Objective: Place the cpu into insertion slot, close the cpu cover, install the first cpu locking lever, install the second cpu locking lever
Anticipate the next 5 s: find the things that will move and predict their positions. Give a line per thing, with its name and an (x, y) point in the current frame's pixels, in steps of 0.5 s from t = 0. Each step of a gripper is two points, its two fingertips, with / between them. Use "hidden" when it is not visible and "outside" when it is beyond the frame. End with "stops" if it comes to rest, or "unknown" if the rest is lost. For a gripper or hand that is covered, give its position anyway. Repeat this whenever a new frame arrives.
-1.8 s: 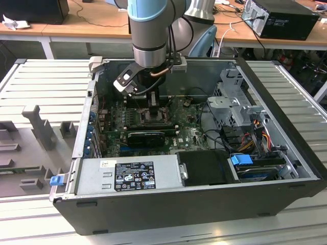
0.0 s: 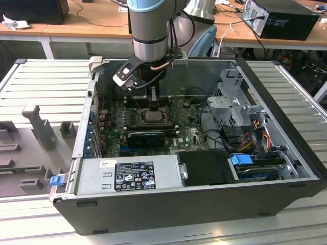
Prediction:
gripper: (154, 112)/(154, 111) (154, 107)/(154, 107) (159, 107)/(159, 107) (161, 104)/(161, 104) (169, 102)/(169, 102) (180, 101)/(180, 101) (184, 104)/(184, 103) (181, 104)/(181, 104) (180, 104)/(180, 104) stops

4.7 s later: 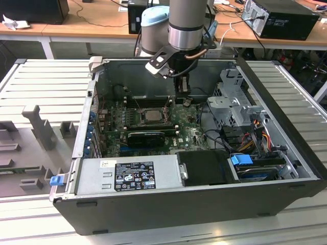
metal cpu socket cover: (168, 107) (168, 107) (167, 107) (167, 107) (166, 107) (166, 107) (166, 107) (165, 107) (164, 107) (160, 111) (155, 114)
gripper: (179, 104)/(179, 104) (178, 104)/(178, 104) (178, 104)/(178, 104) (177, 104)/(177, 104) (177, 104)/(177, 104) (176, 104)/(176, 104) (175, 104)/(175, 104) (174, 104)/(174, 104) (172, 104)/(172, 104) stops

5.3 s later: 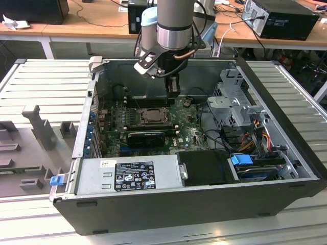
gripper: (170, 105)/(170, 104) (170, 105)/(170, 104) (169, 105)/(169, 104) (167, 105)/(167, 105) (165, 105)/(165, 105) (163, 106)/(163, 105) (161, 109)/(161, 109) (158, 112)/(158, 111) (155, 112)/(155, 112) stops

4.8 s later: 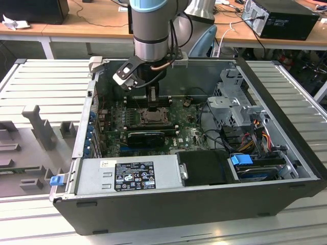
gripper: (153, 112)/(153, 112) (153, 111)/(153, 111) (153, 110)/(153, 110) (153, 105)/(153, 105) (154, 98)/(153, 98) (154, 96)/(154, 95) stops

